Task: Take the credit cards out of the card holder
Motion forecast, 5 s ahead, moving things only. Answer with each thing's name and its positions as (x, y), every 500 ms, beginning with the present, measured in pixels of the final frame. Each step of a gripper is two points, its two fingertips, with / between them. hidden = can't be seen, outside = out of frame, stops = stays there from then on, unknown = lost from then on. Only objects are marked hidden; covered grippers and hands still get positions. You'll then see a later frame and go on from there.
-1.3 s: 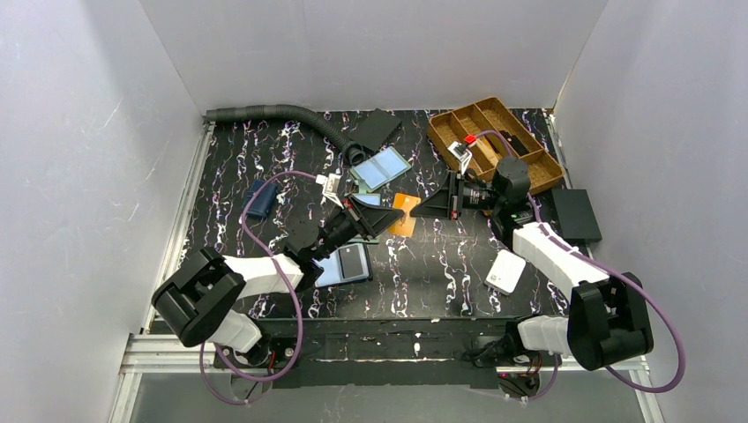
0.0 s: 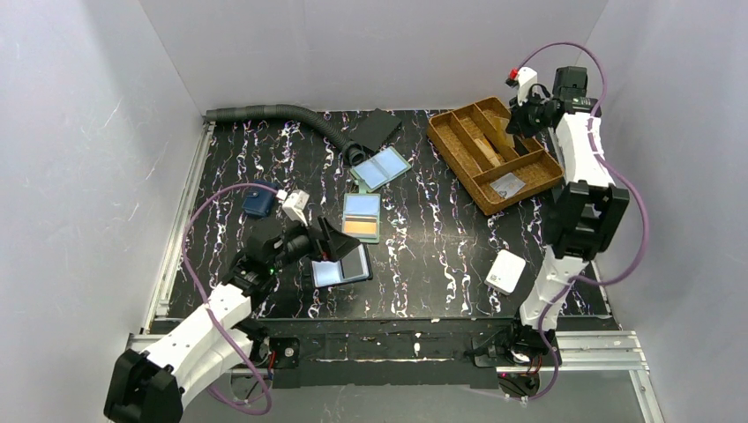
orange credit card: (504, 131) (495, 139) (489, 145) stops
left gripper: (359, 243)/(324, 219) (360, 243)/(326, 217) (360, 243)/(327, 216) (359, 243)/(325, 217) (359, 243)/(324, 218) (358, 243)/(322, 217) (356, 241)/(317, 211) (350, 244)/(316, 211) (345, 255)/(323, 217) (347, 265)/(335, 225) (350, 273)/(343, 232)
right gripper: (507, 130)/(511, 133) (498, 137)/(503, 141) (492, 142)/(498, 146) (492, 140)/(499, 144) (492, 138)/(500, 142) (491, 143)/(497, 150) (493, 161)/(486, 178) (478, 184)/(468, 208) (459, 207)/(451, 233) (457, 214)/(450, 240) (457, 215)/(450, 240)

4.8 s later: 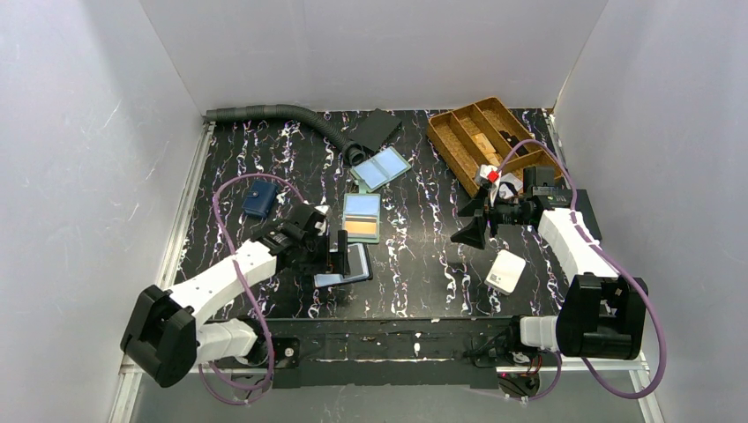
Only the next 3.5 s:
open black card holder with dark card: (342, 265) (342, 265) (342, 265) (340, 250) (328, 199) (318, 176) stops
open green card holder with orange card: (361, 217) (361, 217) (361, 217) (364, 207) (375, 177) stops
open green card holder with blue sleeves: (380, 168) (380, 168) (380, 168) (385, 164) (399, 151) stops
left gripper: (347, 272)/(342, 231) (356, 274)/(345, 235) (350, 298)/(356, 274) (349, 271)/(358, 252) (337, 218)/(343, 203) (323, 190)/(320, 167) (310, 176)/(280, 145) (297, 180)/(257, 152)
right gripper: (457, 214)/(450, 240) (456, 217)/(450, 242) (456, 217)/(450, 242) (456, 219)/(450, 243) (456, 219)/(450, 244) (458, 219)/(452, 244) (478, 189)/(468, 214) (496, 161)/(482, 186)

